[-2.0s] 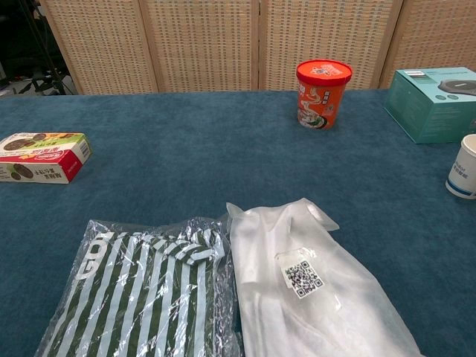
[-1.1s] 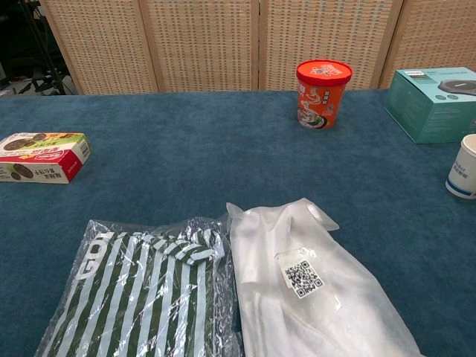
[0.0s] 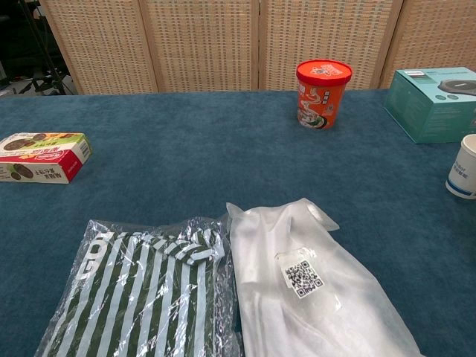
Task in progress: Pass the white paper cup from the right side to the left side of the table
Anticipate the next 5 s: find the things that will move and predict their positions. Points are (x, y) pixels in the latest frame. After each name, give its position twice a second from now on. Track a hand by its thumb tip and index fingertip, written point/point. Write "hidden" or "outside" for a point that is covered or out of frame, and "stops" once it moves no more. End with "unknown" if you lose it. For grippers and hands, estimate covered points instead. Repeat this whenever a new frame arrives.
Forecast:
white paper cup: (472, 167) (472, 167) (472, 167) (472, 167) (472, 167) (473, 168) (474, 169) (466, 163) (453, 156) (408, 142) (321, 132)
right robot hand: outside (475, 175)/(450, 115) (475, 170)/(457, 108) (475, 171)/(453, 111) (475, 172)/(458, 121) (475, 175)/(465, 138) (475, 178)/(467, 145) (471, 173)/(459, 139) (459, 166)/(444, 131) (412, 154)/(394, 120) (320, 145)/(300, 111)

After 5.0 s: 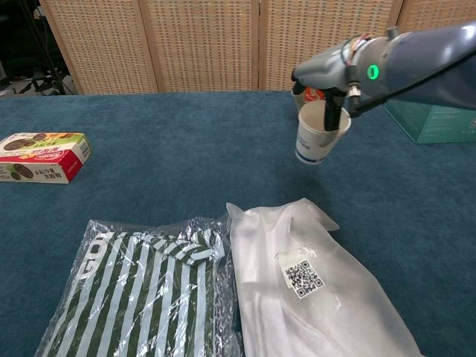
white paper cup: (321, 132) (246, 146) (230, 161) stops
right robot hand: (320, 145)/(300, 111) (246, 158)/(228, 123) (231, 176)/(209, 138) (237, 178)/(202, 126) (289, 155)/(251, 93) (390, 123)/(348, 41) outside outside outside outside outside
left robot hand: outside outside outside outside outside outside outside (57, 168)/(96, 88) (144, 167)/(182, 105) (192, 165)/(226, 112) (205, 167)/(236, 116)

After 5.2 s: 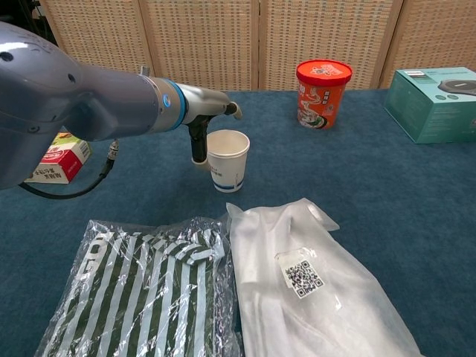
white paper cup: (227, 161) (226, 161) (223, 161) (215, 156) (151, 118) (79, 80) (35, 80) (34, 104) (43, 118) stops
left robot hand: (210, 168)/(239, 118) (213, 171)/(237, 128) (207, 166)/(228, 131) (199, 158)/(218, 126) (135, 120)/(152, 87) (61, 82)/(77, 49) (17, 82)/(32, 51) (19, 106)/(31, 79) (31, 121)/(40, 92) (30, 132)/(44, 89) (39, 106)/(48, 57)

